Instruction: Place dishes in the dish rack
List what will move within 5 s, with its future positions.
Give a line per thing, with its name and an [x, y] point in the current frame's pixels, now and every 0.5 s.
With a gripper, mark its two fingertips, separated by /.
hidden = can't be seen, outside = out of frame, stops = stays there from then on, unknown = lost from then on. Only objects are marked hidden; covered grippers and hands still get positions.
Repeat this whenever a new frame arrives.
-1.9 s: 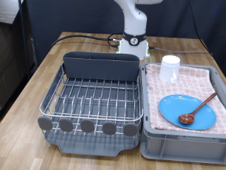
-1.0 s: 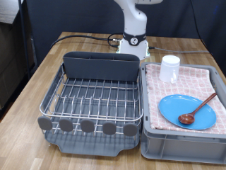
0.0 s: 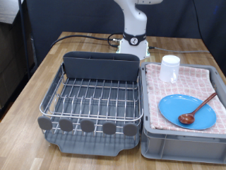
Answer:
gripper: outside [190, 1]/[221, 4] [188, 17]/[217, 22] [189, 42]/[216, 49] [192, 53]/[219, 60] [195, 68]/[221, 76] [196, 80]/[222, 89] [192, 89]/[217, 99] [191, 96]/[216, 106] [188, 100]/[213, 109] [187, 102]/[211, 112]

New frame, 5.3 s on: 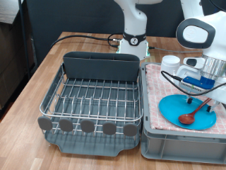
brown wooden spoon: [196, 111] [196, 110] [200, 103] [201, 87] [192, 72] [176, 61] [167, 52] [156, 43] [144, 37] [132, 32] [123, 28]
gripper: [189, 103]/[207, 111] [196, 106]/[199, 108] [200, 101]/[203, 102] [204, 83]/[207, 84] [198, 71]/[201, 72] [185, 58]/[187, 60] [177, 52]/[178, 53] [161, 43]/[162, 45] [153, 40]/[153, 41] [138, 32]/[138, 33] [126, 27]/[126, 28]

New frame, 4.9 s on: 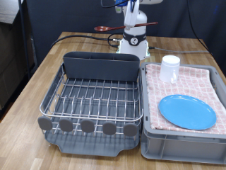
brown wooden spoon: [123, 27] [125, 31] [126, 34] [126, 36] [122, 42] [119, 48] [116, 54] [113, 59] stops
gripper: [127, 27]/[127, 28] [129, 30]/[129, 31] [131, 35]/[131, 35] [131, 35]/[130, 36] [126, 40]/[126, 41] [121, 47]/[121, 48] [119, 51]/[118, 52] [118, 49]/[117, 55] [121, 43]/[119, 53] [117, 39]/[117, 49] [118, 29]/[124, 39]

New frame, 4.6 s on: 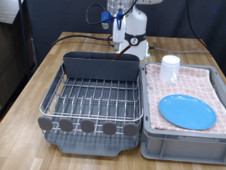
gripper: [116, 36]/[117, 47] [120, 28]/[129, 37] [127, 30]/[141, 38] [144, 37]/[162, 46] [161, 44]/[181, 54] [164, 56]/[185, 64] [163, 69]/[185, 74] [163, 74]/[184, 77] [162, 82]/[183, 85] [160, 88]/[181, 90] [159, 91]/[179, 93]

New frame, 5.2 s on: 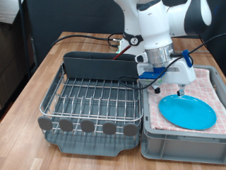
blue plate: [188, 112] [188, 112] [188, 112] [189, 113] [191, 113] [191, 113] [190, 112] [187, 108] [180, 99] [175, 84] [168, 74]
gripper: [159, 93]/[179, 95] [161, 96]/[181, 99] [163, 97]/[184, 100] [165, 98]/[185, 101] [169, 99]/[181, 100] [174, 100]/[175, 100] [171, 98]/[172, 98] [166, 90]/[167, 91] [163, 79]/[164, 79] [161, 62]/[161, 62] [159, 53]/[159, 53]

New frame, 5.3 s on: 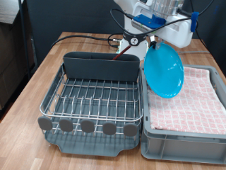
blue plate: [164, 70] [149, 64] [133, 57] [104, 52] [83, 48] [74, 48] [68, 51] [65, 64] [64, 72] [65, 78] [67, 81]
gripper: [153, 47]/[154, 48] [135, 35]/[135, 36] [123, 32]/[124, 33] [93, 28]/[94, 29] [65, 23]/[66, 24] [62, 20]/[63, 21] [59, 25]/[59, 25] [55, 40]/[56, 40] [54, 51]/[54, 51] [56, 58]/[57, 58] [58, 61]/[59, 62]

